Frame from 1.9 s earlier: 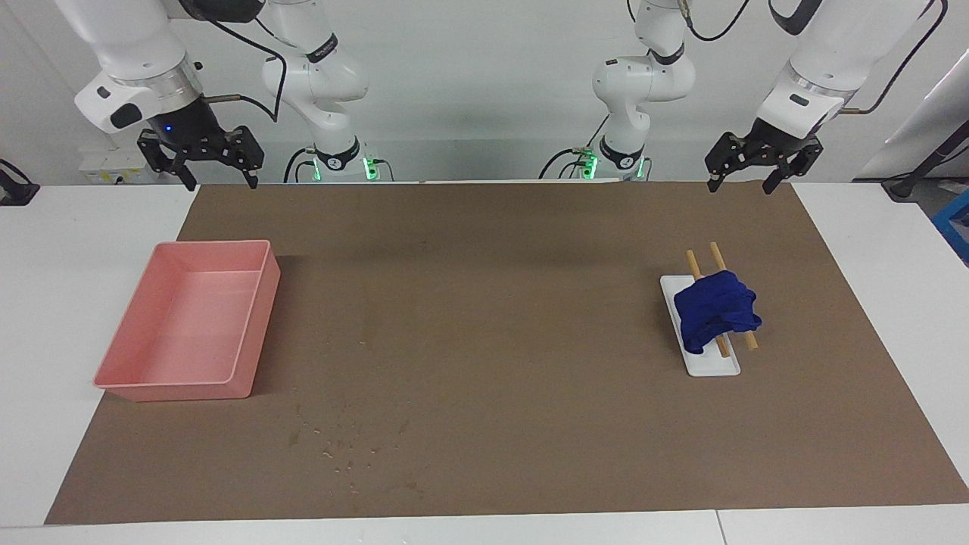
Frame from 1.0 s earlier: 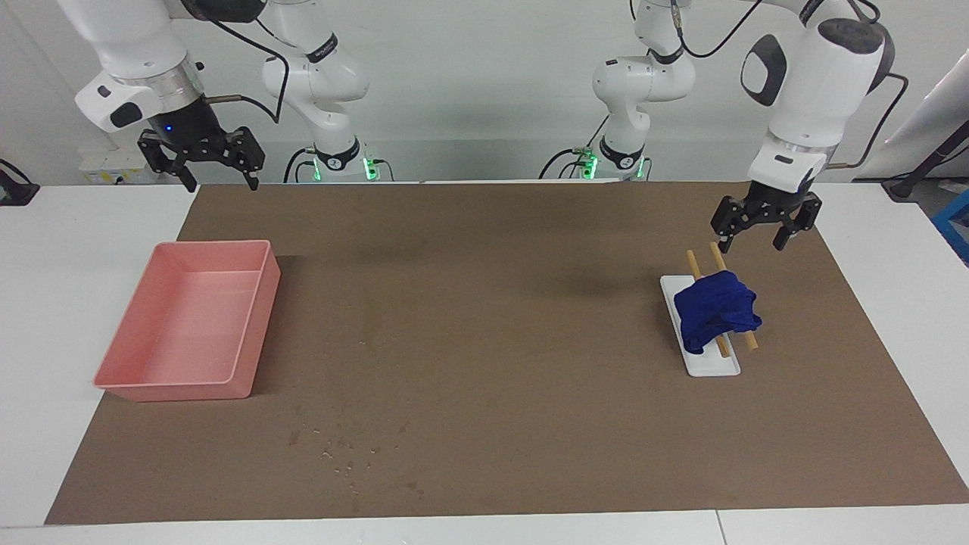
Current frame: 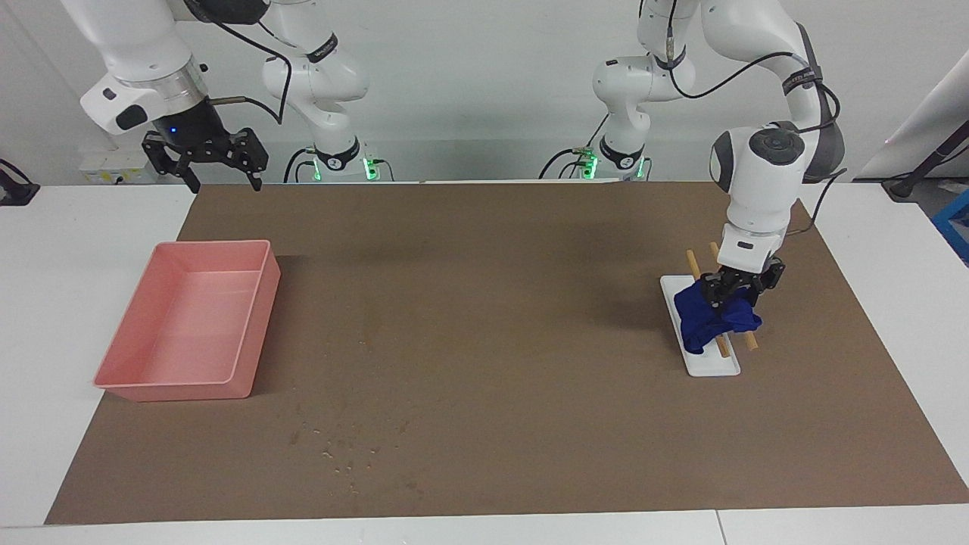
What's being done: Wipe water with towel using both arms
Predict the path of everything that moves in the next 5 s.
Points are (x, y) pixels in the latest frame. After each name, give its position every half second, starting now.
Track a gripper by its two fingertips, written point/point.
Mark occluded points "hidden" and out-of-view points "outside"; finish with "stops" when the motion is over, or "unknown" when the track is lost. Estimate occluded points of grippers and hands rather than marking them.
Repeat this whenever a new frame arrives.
blue towel: (715, 313) (717, 311) (701, 305) (591, 281) (506, 265) (462, 259) (433, 246) (414, 234) (410, 232) (401, 232) (381, 237)
robot's left gripper: (720, 313)/(752, 304) (740, 308)/(747, 306) (721, 290)/(725, 288) (616, 270)/(616, 267) (525, 250)/(524, 246) (479, 243)/(477, 240) (446, 226)/(444, 223) (419, 209)/(418, 206) (417, 208)/(416, 205) (419, 210)/(415, 201) (488, 246)/(484, 227)
robot's right gripper: (199, 189)/(256, 187) (199, 188)/(256, 187) (198, 188)/(256, 186) (201, 187)/(259, 184) (283, 211)/(327, 211) (375, 213)/(391, 227) (401, 220)/(408, 238) (416, 228)/(427, 246) (415, 241)/(421, 248) (407, 241)/(411, 243) (379, 246)/(385, 247)

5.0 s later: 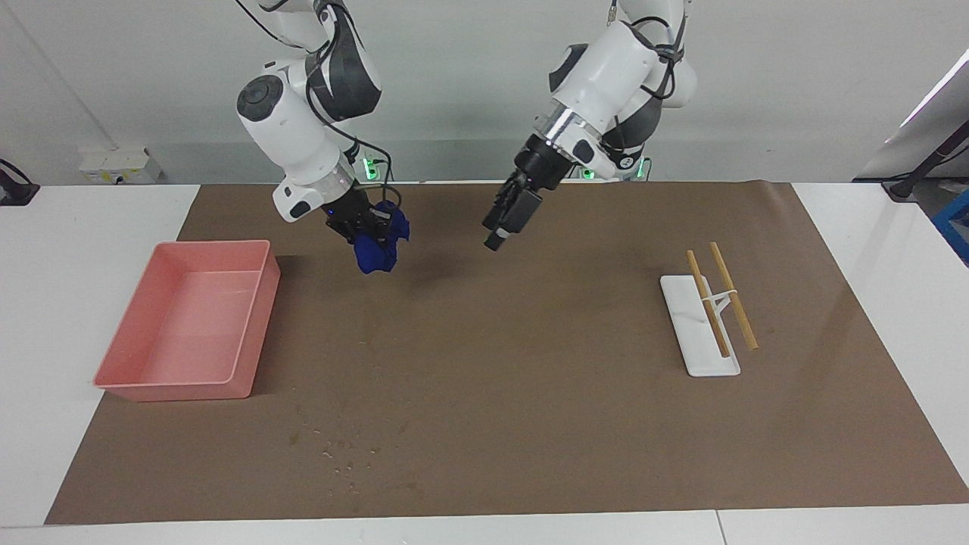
blue towel: (380, 238) (365, 270) (350, 302) (362, 313) (366, 320) (366, 327) (372, 348) (368, 373) (342, 396) (324, 375) (259, 322)
robot's left gripper: (491, 247)/(487, 228) (590, 277)/(605, 265) (656, 272)/(701, 258) (698, 224)/(753, 222) (692, 211)/(743, 211) (695, 201)/(746, 202) stops
robot's right gripper: (379, 247)/(385, 247) (373, 286)/(378, 286) (346, 308)/(352, 307) (368, 320)/(373, 319) (373, 321)/(378, 320) (370, 329)/(375, 329) (375, 356)/(380, 355) (371, 378)/(377, 377) (339, 403)/(345, 402) (312, 381)/(319, 379) (238, 307)/(246, 305)

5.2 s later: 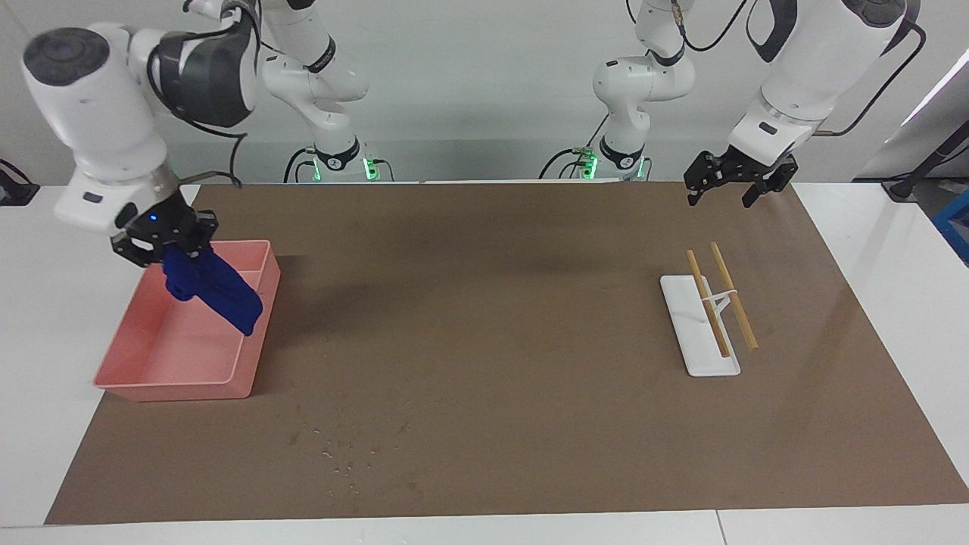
blue towel: (212, 288) (162, 282) (196, 316) (203, 321) stops
robot's right gripper: (178, 266)/(187, 263) (128, 258)/(139, 255) (124, 256)/(177, 239) (177, 242)/(232, 224) (234, 184)/(292, 172) (238, 198)/(295, 190) (244, 199)/(299, 193) (243, 195)/(299, 190) (238, 196)/(294, 191) stops

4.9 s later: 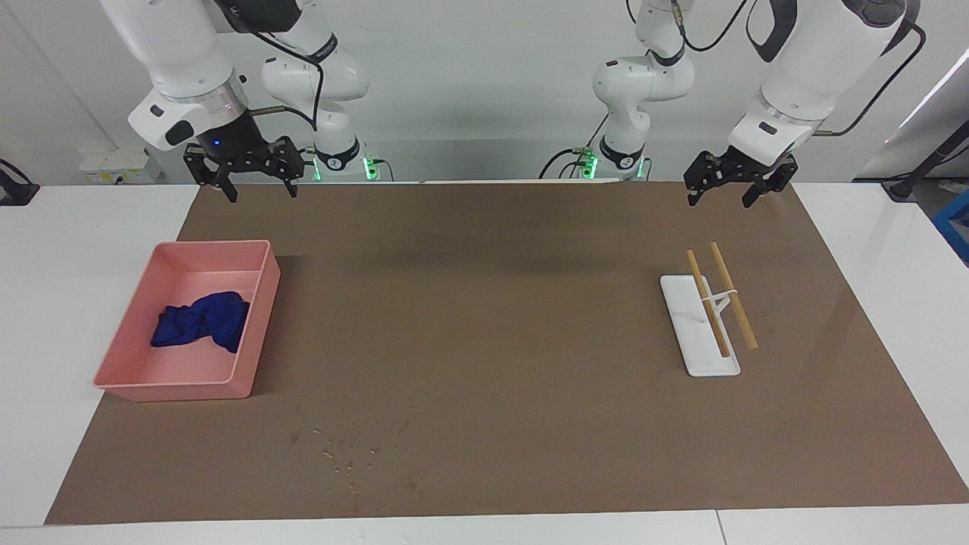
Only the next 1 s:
robot's right gripper: (237, 198)/(293, 193) (199, 197)/(254, 197) (202, 197)/(258, 197)

